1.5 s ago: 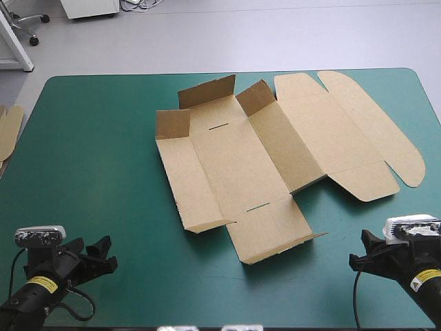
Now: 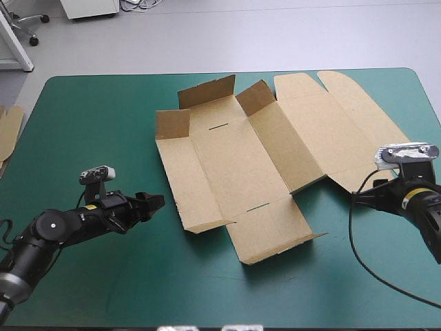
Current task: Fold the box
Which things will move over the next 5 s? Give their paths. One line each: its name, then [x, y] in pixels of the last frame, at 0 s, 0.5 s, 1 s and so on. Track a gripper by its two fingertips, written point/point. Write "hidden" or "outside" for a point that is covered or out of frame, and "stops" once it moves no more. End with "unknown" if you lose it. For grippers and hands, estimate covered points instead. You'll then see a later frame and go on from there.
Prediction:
brown cardboard box: [279, 153] [279, 153] [279, 153] [279, 153] [281, 157] [291, 177] [300, 197] [295, 193] [236, 197] [221, 199] [224, 197]
left gripper: [145, 194]/[164, 200] [154, 195]/[169, 201] [164, 196]/[173, 201] [178, 188]/[181, 195] [191, 180]/[187, 189] [195, 176]/[190, 185] [198, 172]/[194, 180] [192, 149]/[187, 161] [184, 113]/[181, 122] [197, 101]/[196, 110] [213, 101]/[212, 111]
right gripper: [374, 181]/[396, 181] [378, 161]/[389, 169] [381, 140]/[382, 158] [381, 137]/[381, 157] [380, 137]/[380, 159] [380, 139]/[380, 161] [380, 140]/[380, 163] [380, 141]/[380, 164] [379, 140]/[378, 164] [392, 120]/[388, 145] [397, 100]/[392, 125]

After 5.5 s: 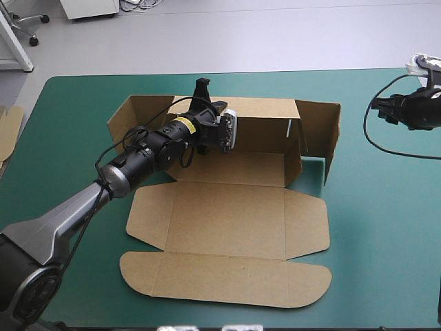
brown cardboard box: [227, 197] [236, 197] [238, 194] [237, 195] stops
right gripper: [391, 96]/[387, 119] [369, 85]/[364, 95] [337, 81]/[335, 87] [327, 91]/[324, 97] [321, 105]/[318, 110] [319, 119]/[318, 124] [315, 127]/[315, 132] [312, 138]/[313, 143] [306, 142]/[308, 147] [299, 142]/[300, 146] [291, 141]/[293, 146]

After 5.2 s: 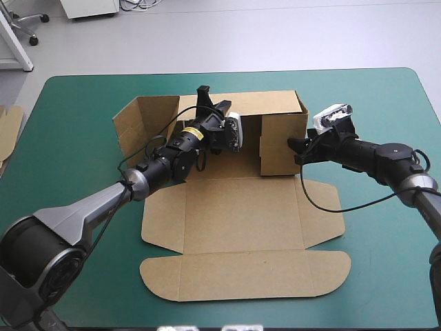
brown cardboard box: [234, 194] [234, 194] [236, 195] [238, 196] [239, 196] [241, 197] [244, 197] [253, 203] stops
left gripper: [231, 102]/[229, 112] [232, 103]/[230, 112] [234, 101]/[232, 111] [236, 100]/[234, 110] [238, 100]/[236, 109] [239, 99]/[238, 108] [241, 98]/[240, 108] [254, 100]/[253, 119] [226, 73]/[231, 91] [161, 59]/[175, 78] [52, 85]/[76, 106]
right gripper: [288, 141]/[290, 146] [285, 140]/[287, 145] [279, 135]/[282, 141] [282, 136]/[288, 136] [285, 137]/[293, 132] [287, 139]/[299, 128] [290, 139]/[300, 130] stops

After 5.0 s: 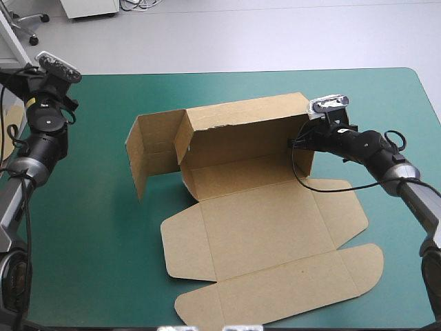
brown cardboard box: [254, 205] [259, 199] [272, 196] [292, 197] [295, 195] [296, 202] [288, 201] [281, 197] [280, 190] [278, 183] [278, 183]
left gripper: [52, 81]/[76, 103] [63, 115]/[86, 127] [77, 134]/[100, 139] [89, 133]/[109, 139] [92, 122]/[112, 127] [92, 115]/[113, 120] [91, 116]/[112, 121] [91, 116]/[112, 121] [105, 116]/[121, 120] [113, 113]/[124, 116] [79, 102]/[94, 104]
right gripper: [292, 139]/[299, 132] [306, 138]/[312, 133] [323, 136]/[329, 132] [336, 120]/[342, 117] [339, 112]/[346, 110] [338, 118]/[345, 117] [335, 119]/[342, 118] [326, 119]/[335, 117] [321, 110]/[335, 110] [335, 102]/[352, 104] [341, 119]/[359, 123]

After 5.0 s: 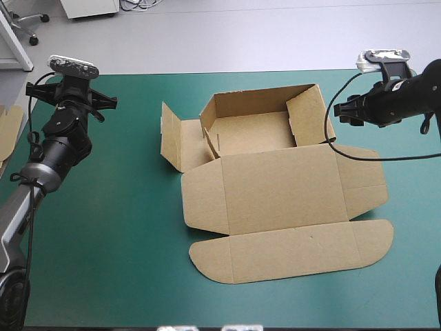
brown cardboard box: [278, 183] [278, 183] [278, 183] [281, 184] [289, 181] [306, 159] [316, 148] [318, 143] [315, 135] [307, 136] [297, 154]
left gripper: [78, 101]/[93, 104] [68, 116]/[82, 118] [69, 124]/[83, 126] [70, 123]/[84, 125] [81, 122]/[93, 124] [113, 124]/[120, 127] [148, 131]/[152, 134] [169, 133]/[171, 137] [180, 124]/[181, 127] [180, 118]/[181, 121] [181, 118]/[182, 121]
right gripper: [341, 120]/[360, 123] [320, 124]/[337, 125] [311, 121]/[329, 118] [313, 125]/[328, 122] [326, 119]/[334, 118] [351, 96]/[359, 95] [370, 81]/[378, 79] [377, 76]/[385, 75] [384, 72]/[392, 71] [380, 76]/[388, 75] [363, 89]/[371, 88]

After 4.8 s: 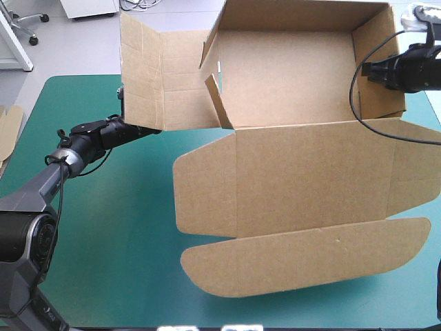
brown cardboard box: [299, 140] [295, 165] [296, 158] [300, 153] [300, 152] [297, 149] [292, 144] [285, 138] [280, 137] [275, 136] [271, 135]
left gripper: [176, 116]/[177, 119] [187, 117]/[188, 120] [195, 100]/[195, 103] [198, 94]/[199, 97] [205, 82]/[206, 86] [207, 70]/[207, 75] [205, 62]/[205, 68] [171, 54]/[166, 73] [105, 39]/[107, 58] [125, 72]/[126, 85] [144, 105]/[145, 111]
right gripper: [372, 81]/[380, 81] [353, 96]/[361, 95] [350, 93]/[358, 93] [349, 91]/[357, 90] [349, 90]/[358, 90] [349, 90]/[357, 89] [346, 88]/[355, 88] [344, 84]/[352, 84] [342, 84]/[351, 84] [338, 82]/[346, 83] [334, 81]/[342, 82]

